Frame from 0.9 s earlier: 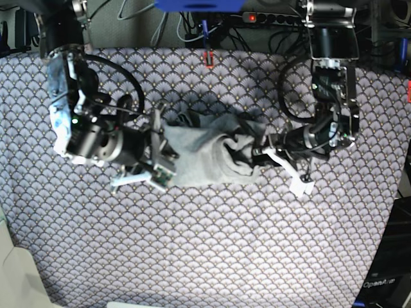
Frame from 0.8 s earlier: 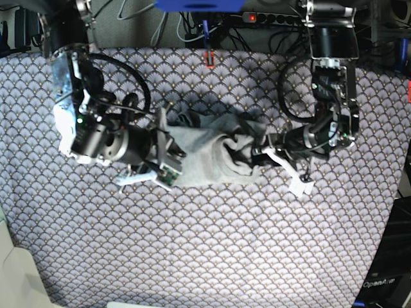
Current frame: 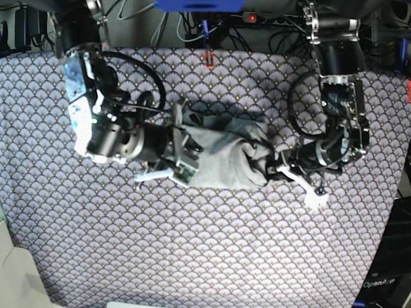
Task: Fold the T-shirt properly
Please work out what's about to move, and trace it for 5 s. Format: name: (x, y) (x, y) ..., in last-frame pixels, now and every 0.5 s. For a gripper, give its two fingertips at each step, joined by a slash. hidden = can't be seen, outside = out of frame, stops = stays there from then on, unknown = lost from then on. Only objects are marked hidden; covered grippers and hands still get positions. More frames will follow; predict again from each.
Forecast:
grey T-shirt: (219, 151) (219, 151) (219, 151) (218, 149) (218, 149) (218, 149) (215, 154) (212, 160) stops
robot's left gripper: (271, 176)/(269, 177) (290, 177)/(271, 182) (346, 137)/(332, 146) (335, 152)/(320, 160) (284, 142)/(266, 144) (246, 131)/(246, 131) (247, 174)/(247, 174) (256, 180)/(256, 180) (255, 147)/(255, 147) (231, 193)/(231, 193) (264, 176)/(264, 176)
robot's right gripper: (198, 151)/(195, 156) (204, 153)/(201, 159) (212, 156)/(209, 161) (220, 130)/(217, 135) (203, 146)/(201, 152) (145, 160)/(141, 165) (114, 145)/(110, 150) (136, 156)/(133, 160) (156, 171)/(154, 174) (199, 120)/(197, 125) (158, 115)/(156, 120)

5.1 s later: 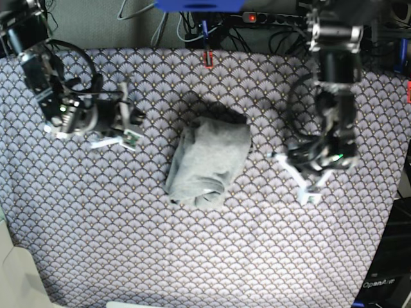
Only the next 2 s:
robot's left gripper: (285, 164)/(285, 164) (310, 106)/(310, 106) (289, 43)/(289, 43) (283, 11)/(283, 11) (258, 16)/(258, 16)
robot's right gripper: (143, 116)/(141, 120) (51, 89)/(48, 92) (48, 24)/(44, 25) outside outside

